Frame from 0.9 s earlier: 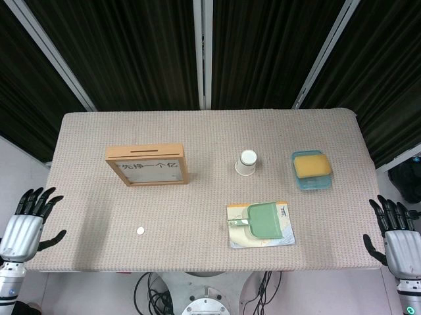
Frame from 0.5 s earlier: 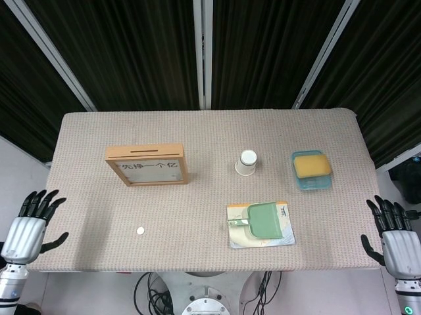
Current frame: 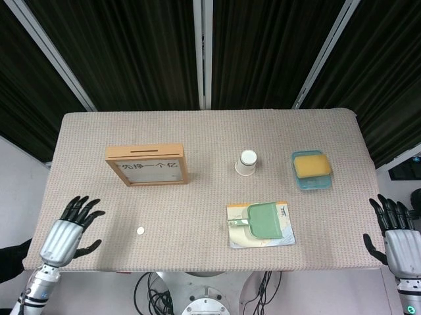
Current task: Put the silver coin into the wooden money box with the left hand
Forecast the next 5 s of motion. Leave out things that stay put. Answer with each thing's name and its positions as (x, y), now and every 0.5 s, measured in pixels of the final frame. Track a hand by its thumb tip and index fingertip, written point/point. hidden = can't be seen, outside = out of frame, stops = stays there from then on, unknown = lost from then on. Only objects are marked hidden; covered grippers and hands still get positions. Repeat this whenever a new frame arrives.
silver coin: (140, 230) (140, 230) (140, 230) (140, 230) (140, 230) (140, 230) (140, 230) (140, 229) (139, 229) (113, 211) (120, 178)
left hand: (101, 241)/(105, 213) (128, 246)/(135, 227) (136, 242)/(140, 230) (140, 239)/(142, 232) (139, 238)/(141, 232) (140, 236)/(141, 231) (141, 231)/(142, 228) (141, 230)/(142, 227) (140, 231)/(141, 227) (114, 213)/(114, 209) (121, 179)/(121, 176)
right hand: (365, 234)/(370, 199) (370, 236)/(376, 201) (375, 237)/(382, 201) (377, 237)/(385, 201) (376, 237)/(383, 201) (375, 237)/(381, 202) (377, 238)/(383, 202) (378, 238)/(385, 202) (380, 237)/(387, 201) (378, 236)/(385, 201) (375, 235)/(382, 200)

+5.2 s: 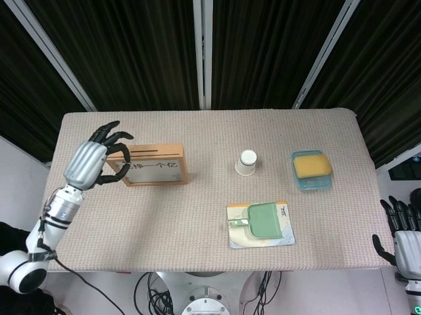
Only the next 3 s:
silver coin: (127, 164) (144, 152) (140, 150) (141, 151) (139, 151) hidden hidden
left hand: (128, 165)/(128, 161) (145, 153)/(145, 150) (140, 151)/(140, 148) (141, 151)/(141, 148) (139, 151)/(139, 148) (138, 159)/(140, 136) (100, 198)/(102, 169)

